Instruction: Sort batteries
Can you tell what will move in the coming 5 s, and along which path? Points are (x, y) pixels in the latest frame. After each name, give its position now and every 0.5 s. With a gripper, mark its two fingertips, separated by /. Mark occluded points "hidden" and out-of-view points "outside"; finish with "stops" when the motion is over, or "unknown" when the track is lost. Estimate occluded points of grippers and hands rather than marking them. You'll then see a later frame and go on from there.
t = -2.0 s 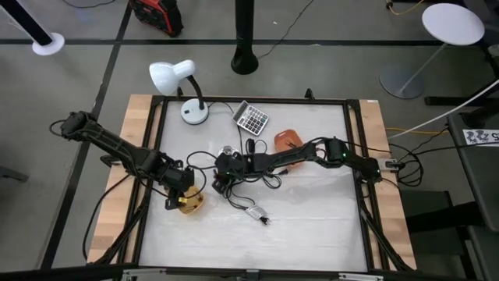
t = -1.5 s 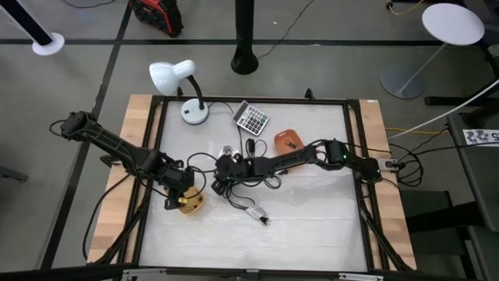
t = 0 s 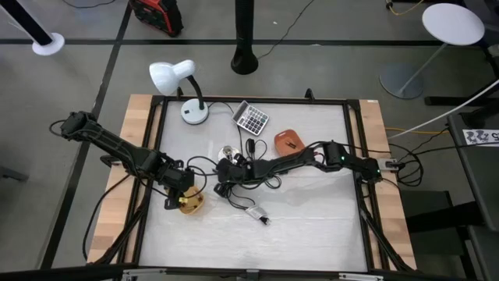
robot's left gripper: (184, 189)/(184, 196) (185, 188)/(185, 195) (208, 189)/(207, 197) (233, 179)/(232, 187) (249, 172)/(249, 179) (262, 162)/(263, 169) (266, 157)/(265, 164) (267, 156)/(266, 162) (269, 157)/(268, 163) (274, 160)/(272, 167) (274, 170)/(272, 177)
robot's right gripper: (220, 174)/(220, 174) (227, 170)/(227, 170) (260, 162)/(260, 161) (296, 141)/(296, 141) (298, 140)/(298, 140) (293, 146)/(294, 145) (299, 145)/(301, 140) (297, 134)/(299, 129) (300, 136)/(302, 131) (300, 141)/(302, 136) (282, 146)/(285, 142)

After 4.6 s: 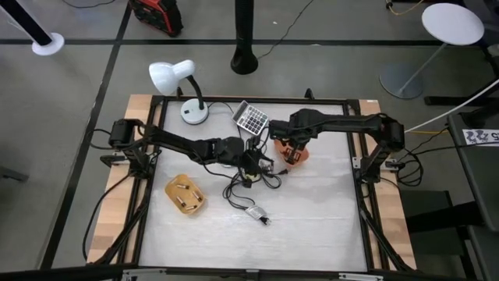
robot's left gripper: (273, 163)/(272, 170) (274, 171)/(273, 178) (270, 171)/(268, 177) (266, 163)/(265, 169) (263, 160)/(262, 166) (259, 166)/(258, 171) (263, 165)/(262, 171) (265, 165)/(264, 171) (266, 166)/(264, 172) (266, 172)/(265, 178) (267, 176)/(265, 182)
robot's right gripper: (298, 142)/(301, 137) (282, 145)/(284, 141) (287, 134)/(290, 130) (286, 127)/(289, 122) (279, 141)/(281, 136) (282, 154)/(284, 149) (284, 159)/(285, 153) stops

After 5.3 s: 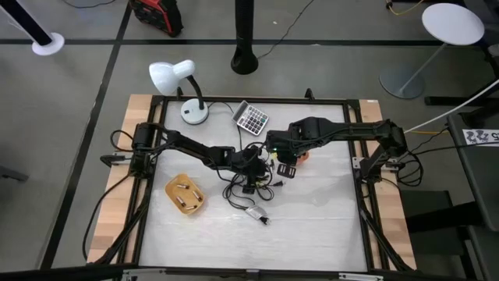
robot's left gripper: (268, 174)/(267, 180) (265, 174)/(264, 180) (261, 175)/(261, 178) (261, 176)/(261, 176) (264, 174)/(264, 175) (275, 173)/(275, 174) (286, 149)/(287, 150) (283, 148)/(282, 155) (273, 164)/(271, 169) (276, 166)/(273, 172) (275, 169)/(273, 174)
robot's right gripper: (284, 158)/(285, 153) (284, 159)/(285, 153) (289, 161)/(291, 155) (299, 147)/(301, 141) (315, 129)/(318, 123) (316, 138)/(320, 133) (312, 144)/(315, 140) (311, 145)/(314, 140) (308, 145)/(312, 140) stops

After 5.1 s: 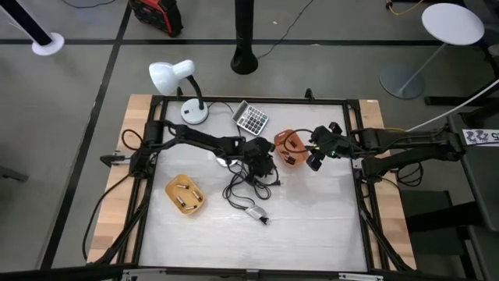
robot's left gripper: (275, 169)/(273, 174) (273, 169)/(270, 174) (269, 172)/(266, 176) (264, 174)/(261, 178) (261, 176)/(260, 176) (261, 172)/(261, 172) (252, 166)/(252, 166) (214, 176)/(214, 176) (191, 191)/(190, 192) (183, 191)/(181, 195) (186, 188)/(185, 194)
robot's right gripper: (306, 146)/(309, 142) (305, 148)/(308, 143) (305, 148)/(308, 144) (305, 148)/(308, 143) (305, 148)/(308, 144) (305, 148)/(308, 144) (291, 151)/(294, 147) (270, 163)/(273, 159) (270, 168)/(272, 164) stops

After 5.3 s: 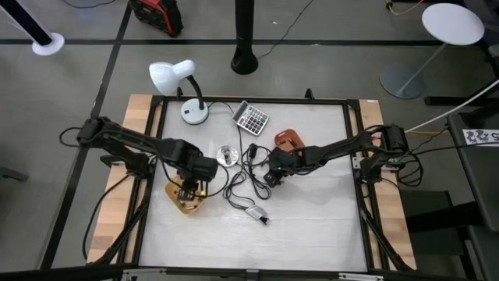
robot's left gripper: (196, 181)/(195, 187) (200, 178)/(199, 184) (201, 178)/(200, 184) (203, 178)/(202, 184) (213, 180)/(211, 185) (232, 182)/(230, 188) (243, 178)/(241, 184) (256, 172)/(256, 178) (269, 168)/(269, 174) (263, 161)/(264, 166) (262, 163)/(263, 168)
robot's right gripper: (269, 172)/(272, 169) (269, 173)/(272, 170) (268, 168)/(272, 165) (270, 169)/(272, 166) (271, 168)/(272, 168) (280, 160)/(280, 160) (292, 151)/(293, 149) (299, 152)/(302, 146) (308, 140)/(312, 134) (316, 133)/(320, 127) (323, 129)/(328, 123)

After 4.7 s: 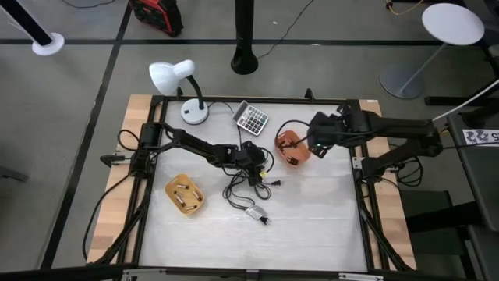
robot's left gripper: (262, 162)/(263, 167) (261, 163)/(262, 166) (262, 163)/(262, 164) (265, 158)/(265, 159) (240, 155)/(240, 156) (187, 174)/(187, 175) (178, 182)/(178, 185) (171, 179)/(171, 183) (167, 148)/(168, 151) (176, 139)/(176, 142) (196, 153)/(197, 156)
robot's right gripper: (319, 131)/(324, 125) (325, 128)/(329, 122) (325, 128)/(330, 122) (324, 128)/(329, 122) (331, 129)/(336, 124) (319, 151)/(323, 146) (312, 155)/(315, 151) (310, 154)/(313, 150) (310, 149)/(313, 144) (326, 139)/(329, 134) (339, 136)/(341, 131)

